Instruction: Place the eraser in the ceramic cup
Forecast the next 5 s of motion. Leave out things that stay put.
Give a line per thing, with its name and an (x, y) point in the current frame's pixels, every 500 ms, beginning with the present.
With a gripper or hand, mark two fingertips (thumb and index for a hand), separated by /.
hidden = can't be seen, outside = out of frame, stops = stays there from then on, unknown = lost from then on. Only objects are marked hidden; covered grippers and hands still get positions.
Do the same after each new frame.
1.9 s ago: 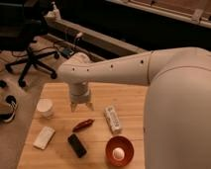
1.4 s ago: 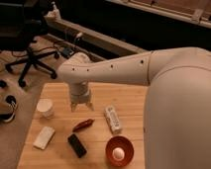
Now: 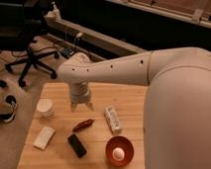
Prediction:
black eraser: (77, 146) (77, 146) (77, 146) (77, 146) (77, 146) (77, 146) (77, 146) (77, 147) (67, 132) (56, 117) (46, 106)
robot's right gripper: (74, 111)/(95, 109) (69, 118)/(89, 113) (67, 137)/(87, 129) (61, 147)/(80, 135) (64, 148)/(81, 135) (65, 147)/(81, 135) (67, 145)/(80, 135) (73, 142)/(76, 139) (64, 127)/(68, 125) (51, 108)/(56, 106) (41, 96)/(45, 95)

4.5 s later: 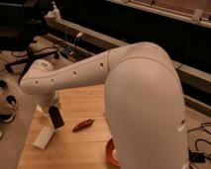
black eraser: (56, 117) (46, 106) (42, 103) (42, 103) (42, 102) (42, 98) (41, 99) (41, 99) (41, 100) (42, 100) (43, 102)
human hand: outside (15, 31)/(17, 33) (14, 30)/(17, 31) (14, 29)/(17, 31) (14, 28)/(16, 30) (14, 28)/(17, 31) (14, 28)/(17, 30) (8, 33)/(11, 36) outside outside outside
robot's right gripper: (51, 108)/(56, 106) (41, 96)/(45, 95) (37, 97)/(42, 95) (39, 96)/(43, 95) (39, 95)/(43, 94) (39, 91)/(44, 89) (38, 92)/(43, 90) (38, 93)/(42, 92) (37, 93)/(42, 92) (30, 94)/(49, 88) (28, 96)/(52, 88)

